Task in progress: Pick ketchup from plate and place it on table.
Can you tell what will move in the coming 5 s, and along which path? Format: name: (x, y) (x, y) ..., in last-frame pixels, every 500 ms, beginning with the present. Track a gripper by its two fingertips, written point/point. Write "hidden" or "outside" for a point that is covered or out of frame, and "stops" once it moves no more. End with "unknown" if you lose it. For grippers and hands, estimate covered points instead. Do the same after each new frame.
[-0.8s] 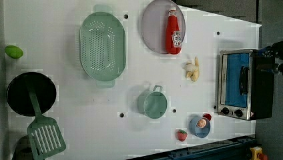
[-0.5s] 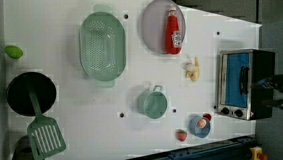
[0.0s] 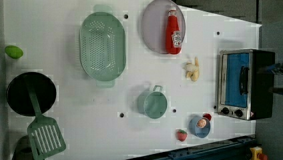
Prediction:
red ketchup bottle: (173, 34) (173, 34) (173, 34) (173, 34) (173, 33) (174, 32) (174, 30) (188, 32) (211, 42) (237, 61) (230, 72)
black robot gripper: (258, 70)/(269, 90) (220, 61)/(232, 76) (187, 53)/(199, 64) (175, 45)/(187, 51) (170, 38)/(179, 40) (167, 36)/(176, 37) (165, 33)/(173, 35) (177, 34)/(186, 35) (198, 44)/(207, 44) (223, 62)/(232, 62) (220, 71)/(230, 73)

